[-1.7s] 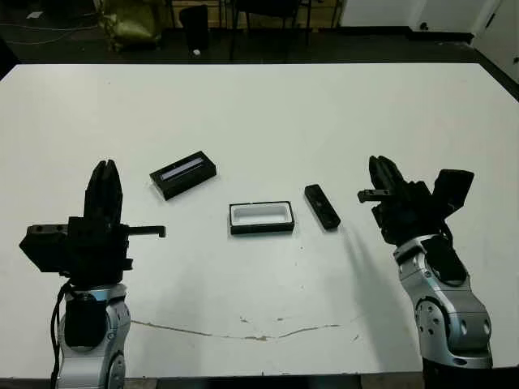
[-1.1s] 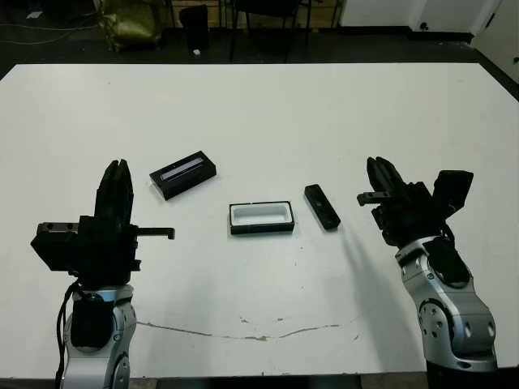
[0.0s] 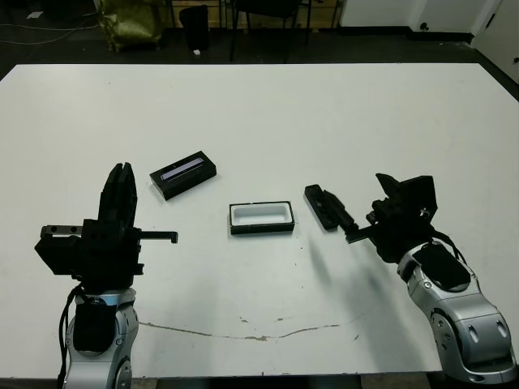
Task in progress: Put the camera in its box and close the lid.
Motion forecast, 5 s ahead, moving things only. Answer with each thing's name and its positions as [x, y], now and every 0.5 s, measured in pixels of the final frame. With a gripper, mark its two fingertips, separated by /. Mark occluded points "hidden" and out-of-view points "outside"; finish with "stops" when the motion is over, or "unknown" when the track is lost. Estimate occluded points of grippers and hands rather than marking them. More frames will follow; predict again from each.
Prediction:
slim black camera: [322, 207] [322, 207] [322, 207] [322, 207] [323, 206] [325, 205] [318, 201] [296, 192] [274, 183] [262, 192] [260, 199]
left gripper: [119, 164]/[127, 163] [121, 165]/[129, 164] [124, 166]/[132, 166] [126, 168]/[134, 167] [126, 169]/[134, 169] [126, 169]/[135, 169] [127, 170]/[135, 170] [127, 171]/[135, 171] [128, 172]/[136, 172] stops
right gripper: [323, 190]/[376, 173] [317, 198]/[369, 182] [310, 206]/[362, 190] [304, 214]/[354, 199] [313, 213]/[344, 203] [319, 212]/[337, 204] [314, 209]/[330, 199] [296, 201]/[306, 187] [278, 192]/[283, 174] [268, 200]/[271, 181] [266, 207]/[267, 188]

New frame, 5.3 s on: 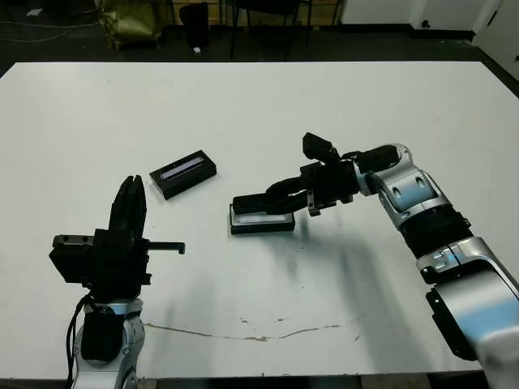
slim black camera: [260, 203] [257, 208] [259, 211] stops
right gripper: [266, 211]/[266, 192] [264, 216]/[262, 196] [266, 218]/[264, 199] [268, 217]/[267, 198] [272, 218]/[268, 199] [268, 220]/[264, 201] [266, 221]/[262, 201] [264, 226]/[259, 198] [264, 238]/[256, 190] [271, 190]/[289, 147] [308, 172]/[332, 148]

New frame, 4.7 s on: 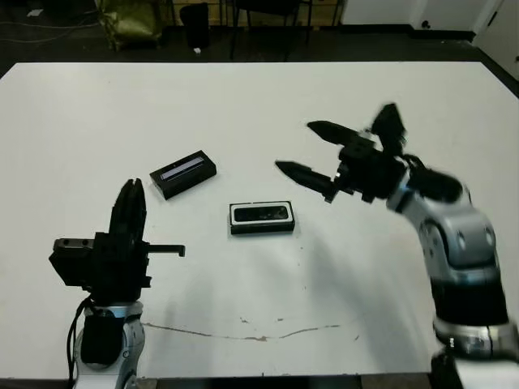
left gripper: [131, 179]/[139, 179] [120, 162]/[129, 163] [132, 146]/[145, 155] [155, 132]/[181, 160] [152, 133]/[187, 170] [155, 149]/[187, 177] [160, 151]/[188, 182] [164, 156]/[190, 190] [168, 160]/[193, 197] [167, 162]/[193, 197] [166, 165]/[193, 198]
right gripper: [275, 162]/[307, 124] [331, 179]/[348, 164] [363, 190]/[372, 188] [362, 191]/[371, 188] [361, 192]/[369, 190] [358, 195]/[366, 192] [358, 196]/[366, 193] [359, 197]/[367, 194] [360, 198]/[368, 195] [360, 200]/[368, 197] [361, 202]/[369, 199]

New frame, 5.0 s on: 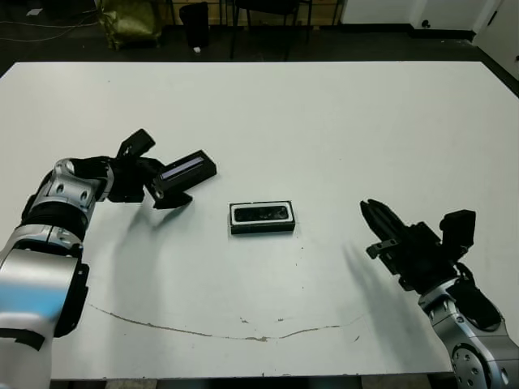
black box lid with purple stripe: [183, 175] [188, 176] [192, 176] [199, 157] [230, 165] [257, 201] [270, 198] [270, 193] [270, 194] [270, 199] [269, 202]
left gripper: [166, 165]/[193, 198] [168, 168]/[193, 196] [170, 171]/[192, 194] [174, 155]/[196, 177] [202, 156]/[220, 188] [231, 184]/[240, 218] [244, 181]/[250, 212] [244, 174]/[249, 205] [244, 173]/[247, 204] [245, 177]/[247, 210] [245, 181]/[247, 215]
right gripper: [361, 202]/[369, 199] [361, 202]/[369, 200] [360, 202]/[368, 200] [359, 203]/[367, 201] [353, 205]/[361, 203] [351, 208]/[359, 205] [350, 209]/[358, 206] [349, 211]/[356, 209] stops

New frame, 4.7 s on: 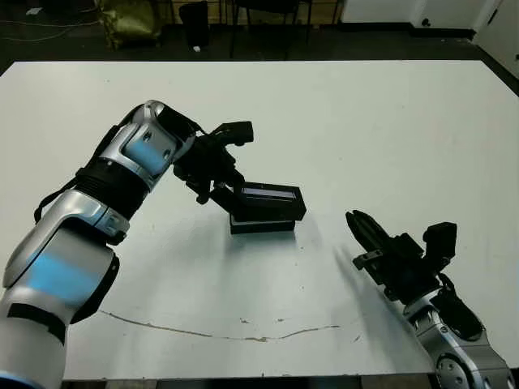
black box lid with purple stripe: [269, 201] [269, 203] [269, 205] [268, 206] [266, 206] [264, 207] [265, 205] [270, 206] [265, 207] [264, 209] [262, 211]
left gripper: [245, 180]/[247, 213] [246, 181]/[248, 216] [247, 182]/[250, 218] [246, 184]/[250, 220] [244, 185]/[248, 221] [241, 186]/[245, 222] [241, 187]/[247, 222] [245, 187]/[249, 223] [241, 188]/[245, 224] [239, 189]/[243, 226] [238, 194]/[242, 231]

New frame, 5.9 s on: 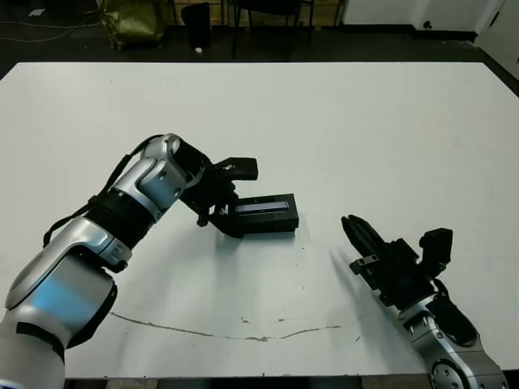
left gripper: [238, 198]/[243, 236] [247, 187]/[251, 239] [249, 183]/[253, 239] [240, 185]/[251, 242] [232, 167]/[256, 217] [225, 145]/[263, 186] [253, 157]/[274, 172] [254, 178]/[264, 180] [238, 190]/[246, 190] [219, 178]/[227, 178] [168, 127]/[174, 128]

